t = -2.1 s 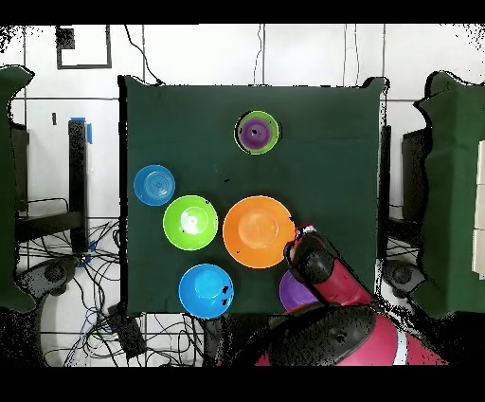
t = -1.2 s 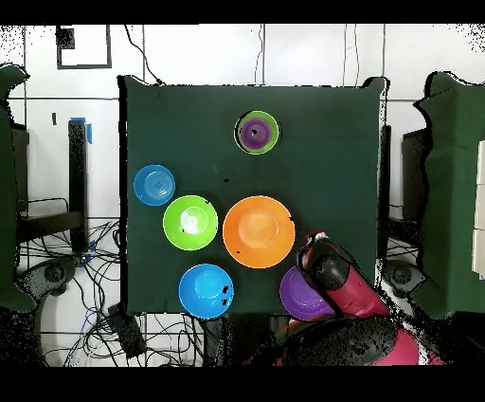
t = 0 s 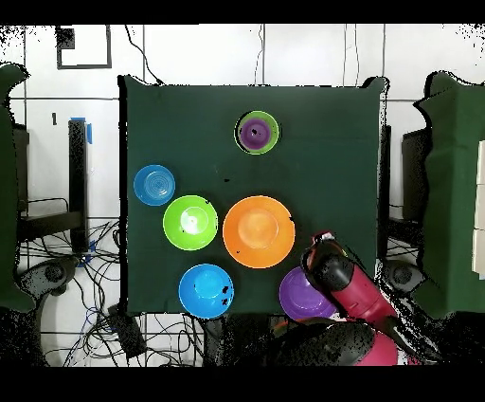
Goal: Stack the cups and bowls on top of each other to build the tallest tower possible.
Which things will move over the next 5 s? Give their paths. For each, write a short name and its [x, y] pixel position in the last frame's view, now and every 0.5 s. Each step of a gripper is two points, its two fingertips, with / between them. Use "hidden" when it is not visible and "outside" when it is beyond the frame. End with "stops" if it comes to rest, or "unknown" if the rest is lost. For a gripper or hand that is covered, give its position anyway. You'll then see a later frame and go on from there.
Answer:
gripper: [329, 243]/[329, 243] [333, 238]/[333, 238] [344, 237]/[344, 237] [347, 231]/[347, 231] [343, 215]/[343, 215] [335, 203]/[335, 203] [334, 186]/[334, 186] [333, 173]/[333, 173] [329, 161]/[329, 161] [323, 150]/[323, 150] [312, 129]/[312, 129]

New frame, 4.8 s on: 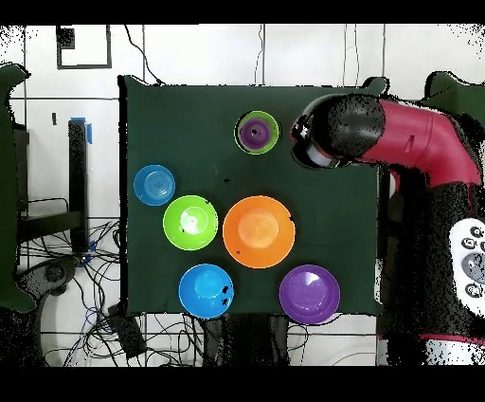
green cup: hidden [315, 120] [300, 104] [282, 93] [268, 90] [264, 94] [269, 100] [271, 104] stops
gripper: [318, 141]/[318, 141] [304, 117]/[304, 117] [287, 96]/[287, 96] [270, 85]/[270, 85] [255, 88]/[255, 88] [252, 91]/[252, 91] [258, 99]/[258, 99] [260, 100]/[260, 100] [258, 102]/[258, 102] [257, 104]/[257, 104] [261, 99]/[261, 99]

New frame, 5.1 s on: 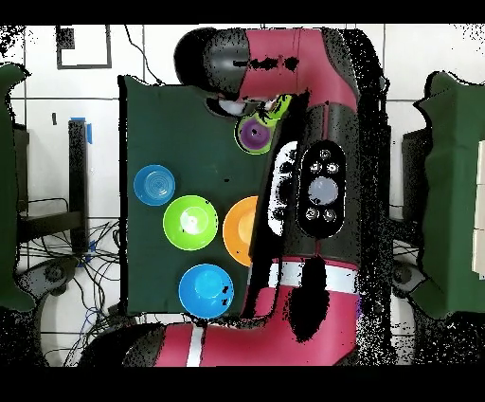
green cup: [268, 104] [265, 105] [261, 107] [257, 108] [255, 109] [254, 109] [252, 112] [251, 114] [251, 115] [251, 116] hidden
gripper: [261, 98]/[261, 98] [260, 99]/[260, 99] [255, 106]/[255, 106] [252, 111]/[252, 111] [251, 113]/[251, 113] [250, 114]/[250, 114] [247, 116]/[247, 116] [244, 118]/[244, 118] [245, 116]/[245, 116] [244, 108]/[244, 108] [246, 102]/[246, 102]

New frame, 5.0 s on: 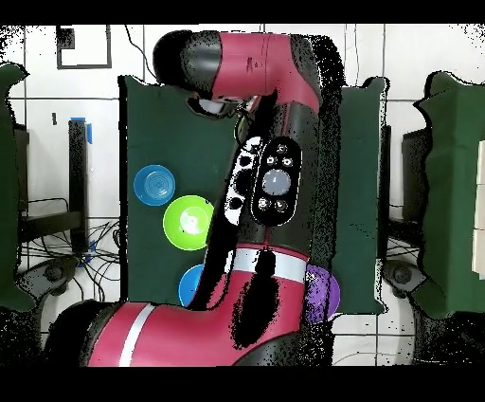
small green bowl: [257, 133] [257, 133] [256, 131] [254, 125] [252, 119] hidden [217, 38] [211, 17] hidden hidden hidden
gripper: [248, 102]/[248, 102] [249, 103]/[249, 103] [243, 98]/[251, 102] [239, 96]/[254, 104] [239, 96]/[255, 104] [240, 96]/[255, 104] [238, 96]/[254, 104] [240, 94]/[255, 102] [248, 95]/[262, 105] [265, 90]/[277, 101] [289, 84]/[299, 97]

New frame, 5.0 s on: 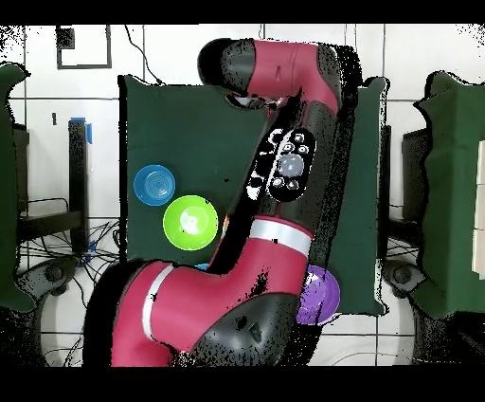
gripper: [276, 87]/[287, 99] [294, 84]/[303, 96] [290, 82]/[299, 95] [281, 70]/[290, 83] [281, 75]/[289, 88] [274, 82]/[282, 95] [273, 82]/[281, 94] [273, 82]/[281, 94] [276, 81]/[283, 94] [279, 79]/[286, 92] [285, 77]/[291, 91]

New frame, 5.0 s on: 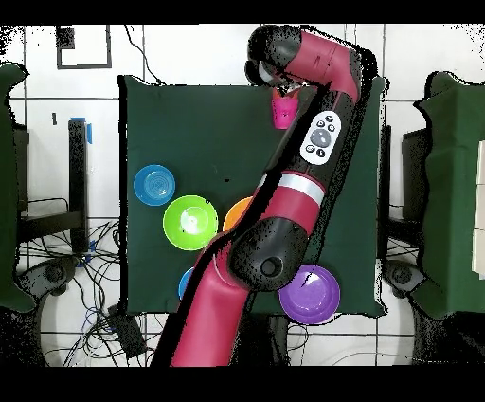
pink cup: [284, 114] [284, 112] [286, 115] [278, 139] [271, 149] stops
translucent orange cup: [286, 99] [285, 98] [286, 100] [277, 124] [271, 135] [266, 135] stops
gripper: [286, 77]/[291, 91] [286, 75]/[291, 89] [291, 80]/[296, 93] [289, 108]/[293, 120] [285, 119]/[289, 131] [286, 123]/[288, 129] [288, 129]/[288, 129] [288, 128]/[289, 129] [289, 119]/[292, 130] [281, 115]/[285, 126] [280, 113]/[283, 124]

